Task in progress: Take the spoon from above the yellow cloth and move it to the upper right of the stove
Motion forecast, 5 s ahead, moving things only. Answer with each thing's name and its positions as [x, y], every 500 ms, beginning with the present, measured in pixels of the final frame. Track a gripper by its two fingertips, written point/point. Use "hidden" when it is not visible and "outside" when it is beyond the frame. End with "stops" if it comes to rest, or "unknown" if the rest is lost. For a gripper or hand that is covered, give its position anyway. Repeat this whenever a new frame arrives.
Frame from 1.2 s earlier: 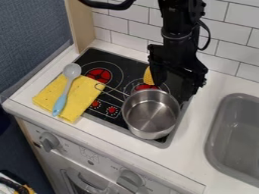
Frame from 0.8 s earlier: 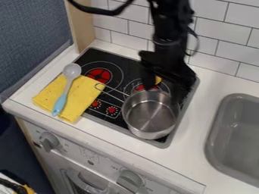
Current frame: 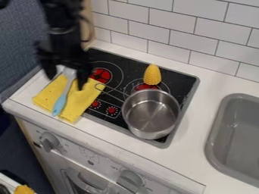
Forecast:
grey spoon with blue handle: [67, 87] [67, 87] [67, 87] [67, 87] [68, 84] [75, 63] [91, 55] [105, 54] [106, 55] stops
black robot gripper: [51, 79]/[81, 90] [45, 95]/[74, 104] [40, 110]/[67, 118] [46, 113]/[66, 119] [50, 110]/[63, 114] [59, 88]/[71, 91] [75, 78]/[86, 81] [88, 73]/[98, 78] [84, 66]/[103, 72] [78, 57]/[102, 64] [77, 55]/[100, 63]

